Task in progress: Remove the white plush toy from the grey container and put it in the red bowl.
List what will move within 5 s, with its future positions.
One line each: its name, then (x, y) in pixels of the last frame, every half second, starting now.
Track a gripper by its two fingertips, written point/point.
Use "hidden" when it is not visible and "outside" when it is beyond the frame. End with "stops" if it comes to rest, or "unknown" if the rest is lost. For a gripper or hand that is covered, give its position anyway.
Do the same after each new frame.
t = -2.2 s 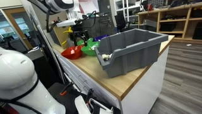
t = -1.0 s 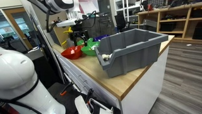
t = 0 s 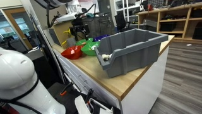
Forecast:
gripper: (87, 40)/(78, 41) (90, 31)/(80, 32) (99, 27)/(89, 28) (109, 29)/(99, 30) (120, 32)/(109, 33) (122, 32)/(111, 33) (123, 32)/(113, 34) (133, 35)/(121, 37) (136, 44)/(125, 45) (139, 47)/(128, 47) (145, 44)/(134, 45)

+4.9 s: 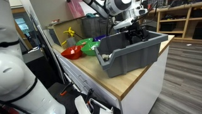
white plush toy: hidden hidden hidden hidden hidden hidden (135, 41) (128, 38) (117, 37) (107, 36) (99, 35)
gripper: (143, 44)/(132, 45) (148, 46)/(137, 46) (148, 47)/(137, 47) (146, 50)/(140, 50) (143, 49)/(141, 49) (142, 45)/(140, 46) (137, 41)/(136, 41) (129, 36)/(128, 36) (119, 37)/(118, 37) (108, 35)/(107, 35) (100, 34)/(99, 34)

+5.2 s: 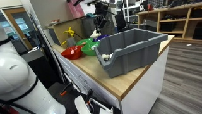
white plush toy: (95, 35) (95, 35) (90, 38) (84, 41) (77, 45) (75, 47) (74, 48) (73, 49) (74, 51) stops
gripper: (98, 35)/(97, 34) (97, 34)/(97, 34) (93, 36)/(92, 36) (83, 38)/(83, 38) (79, 45)/(78, 45) (75, 47)/(74, 47) (75, 48)/(75, 47) (75, 48)/(74, 47) (77, 48)/(73, 46) (80, 44)/(74, 41) (80, 40)/(73, 37)

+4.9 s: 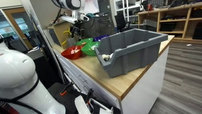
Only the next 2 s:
gripper: (79, 41)/(73, 38) (81, 36)/(74, 34) (85, 29)/(77, 29) (86, 24)/(78, 24) (88, 19)/(79, 21)

